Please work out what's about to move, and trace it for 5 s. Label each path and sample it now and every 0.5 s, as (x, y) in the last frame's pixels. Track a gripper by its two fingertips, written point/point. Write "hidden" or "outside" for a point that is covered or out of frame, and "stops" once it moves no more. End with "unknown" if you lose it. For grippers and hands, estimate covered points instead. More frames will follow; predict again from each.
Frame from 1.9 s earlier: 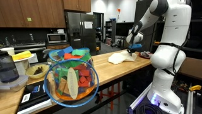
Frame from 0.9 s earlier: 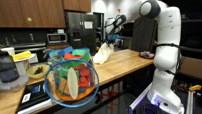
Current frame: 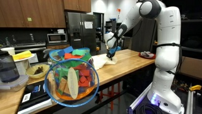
cream cloth: (102, 61) (112, 59) (117, 57) (112, 54) (103, 53) (97, 55) (99, 60) (109, 61) (116, 57) (111, 54) (102, 53)
gripper: (112, 60)/(112, 60) (126, 61)/(125, 61) (129, 57)/(129, 57) (120, 47)/(119, 47) (108, 46)/(108, 46) (98, 49)/(98, 49) (105, 57)/(105, 58) (120, 62)/(120, 62) (129, 56)/(129, 56) (120, 47)/(119, 47) (107, 45)/(106, 45)

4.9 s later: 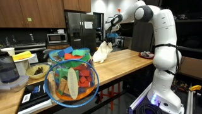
cream cloth: (102, 53) (99, 56) (104, 60) (114, 58) (115, 56) (106, 53) (99, 53) (102, 59) (114, 57) (115, 55) (107, 56)
gripper: (108, 45)/(108, 45) (102, 49)/(102, 50) (115, 61)/(114, 61) (128, 60)/(128, 60) (125, 52)/(125, 52) (112, 45)/(112, 45) (103, 47)/(103, 47) (111, 58)/(111, 58) (127, 58)/(126, 58) (126, 51)/(125, 51) (115, 52)/(114, 52)

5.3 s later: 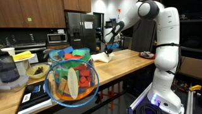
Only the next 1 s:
cream cloth: (102, 57) (100, 60) (110, 59)
gripper: (109, 56)/(109, 56) (108, 65)/(107, 65) (123, 61)/(123, 61)

